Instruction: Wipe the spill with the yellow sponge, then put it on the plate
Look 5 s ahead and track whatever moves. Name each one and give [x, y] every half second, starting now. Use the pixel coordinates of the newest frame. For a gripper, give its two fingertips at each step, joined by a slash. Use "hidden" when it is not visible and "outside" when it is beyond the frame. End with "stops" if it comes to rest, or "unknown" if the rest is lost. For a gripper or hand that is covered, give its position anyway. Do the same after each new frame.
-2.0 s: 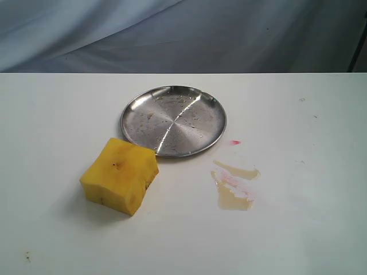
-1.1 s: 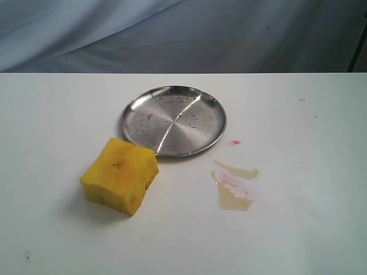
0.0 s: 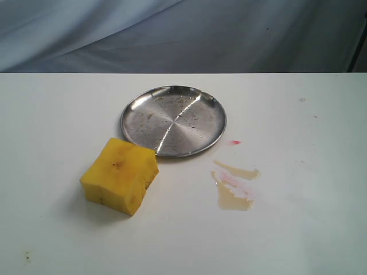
yellow sponge: [119, 176] [119, 176] [119, 176] [119, 176] [119, 176] [119, 176] [119, 176] [119, 176] [132, 176] [173, 180] [205, 179]
robot's left gripper: outside outside outside [25, 119]/[25, 119] [126, 146]/[126, 146] [149, 177]/[174, 189] [109, 168]/[144, 178] [115, 165]/[150, 173] [121, 170]/[153, 180] [161, 189]/[163, 190] [212, 179]/[214, 180]

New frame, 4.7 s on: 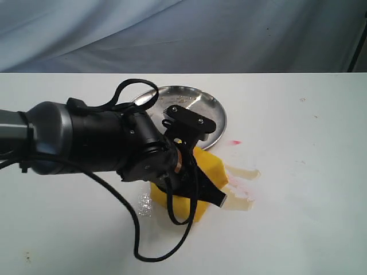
yellow sponge: [189, 182] [216, 176] [243, 171] [236, 190] [205, 185] [234, 162] [250, 201] [196, 184] [216, 170] [263, 182] [252, 198]
robot's left gripper: [190, 186]/[192, 187] [223, 174]/[225, 175] [250, 176]/[251, 177] [241, 198]/[242, 199] [204, 194]/[206, 195] [236, 165]/[237, 166] [250, 211]/[251, 212] [194, 193]/[196, 194] [216, 169]/[217, 169] [274, 192]/[275, 193] [242, 211]/[243, 212]

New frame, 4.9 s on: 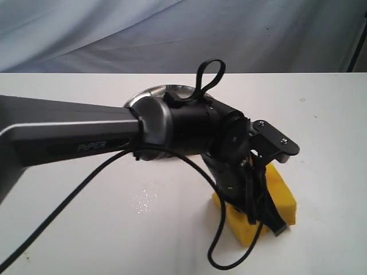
yellow sponge: [255, 202] [240, 181] [226, 159] [254, 172] [239, 181] [187, 186] [149, 179] [151, 131] [153, 88] [141, 73] [160, 70]
robot's left gripper: [255, 213]/[256, 214] [205, 190]/[206, 191] [232, 163]/[233, 164] [273, 178]/[274, 179] [253, 195]/[254, 196] [183, 195]/[184, 196] [144, 190]/[145, 190] [146, 140]/[147, 141] [150, 100]/[151, 100] [140, 84]/[141, 85] [166, 82]/[167, 83]

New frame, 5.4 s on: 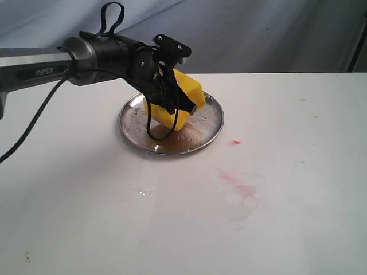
yellow sponge: [174, 99] [169, 113] stops
robot's left gripper: [178, 101]/[179, 101] [166, 109]/[183, 120] [165, 72]/[188, 86] [127, 69]/[150, 77] [89, 63]/[89, 63] outside outside stops

